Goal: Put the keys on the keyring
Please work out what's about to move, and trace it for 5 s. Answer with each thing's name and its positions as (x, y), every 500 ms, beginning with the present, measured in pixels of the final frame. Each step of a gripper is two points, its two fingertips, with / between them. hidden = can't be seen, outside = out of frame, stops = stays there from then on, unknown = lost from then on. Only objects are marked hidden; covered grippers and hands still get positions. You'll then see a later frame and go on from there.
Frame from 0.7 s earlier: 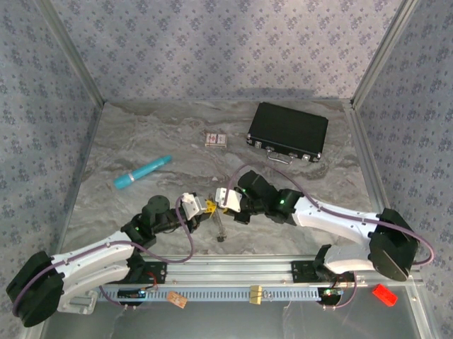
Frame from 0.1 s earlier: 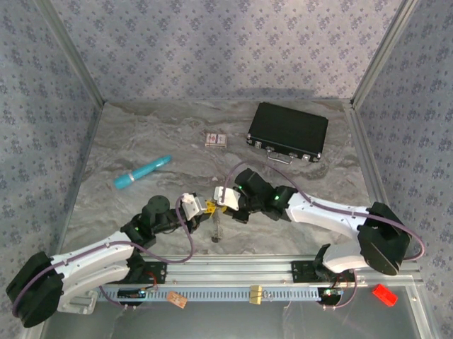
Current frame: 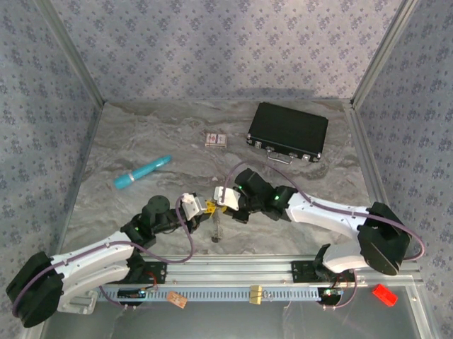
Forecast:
large metal keyring disc: (216, 218) (216, 218) (217, 217) (217, 217) (218, 216) (219, 214) (220, 213) (206, 211) (187, 210) (203, 210) (220, 210)
robot's left gripper: (215, 207)/(215, 207) (215, 207)/(215, 207) (215, 207)/(215, 207) (215, 207)/(215, 207) (215, 206)/(215, 206) (216, 206)/(216, 206) (216, 205)/(216, 205) (201, 189)/(212, 206) (132, 174)/(160, 174) (128, 176)/(156, 171) (133, 175)/(161, 172)
robot's right gripper: (223, 209)/(223, 208) (221, 206)/(221, 206) (223, 211)/(223, 210) (221, 211)/(221, 211) (222, 207)/(222, 207) (223, 205)/(223, 205) (230, 201)/(230, 201) (231, 194)/(231, 194) (199, 194)/(199, 194) (225, 198)/(225, 198) (271, 211)/(270, 204)

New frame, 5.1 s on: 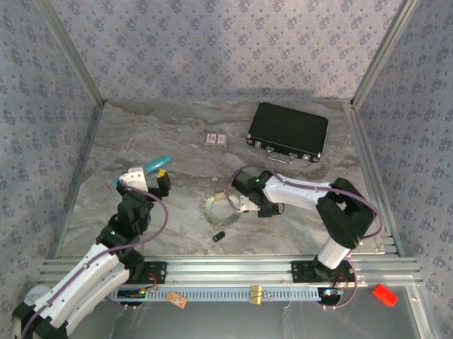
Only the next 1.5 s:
robot's left gripper: (133, 175)/(161, 171) (131, 168)/(158, 167) (132, 168)/(157, 168) (130, 162)/(154, 161)
robot's right gripper: (272, 209)/(271, 201) (287, 169)/(295, 164) (301, 156)/(310, 154) (302, 165)/(312, 164)

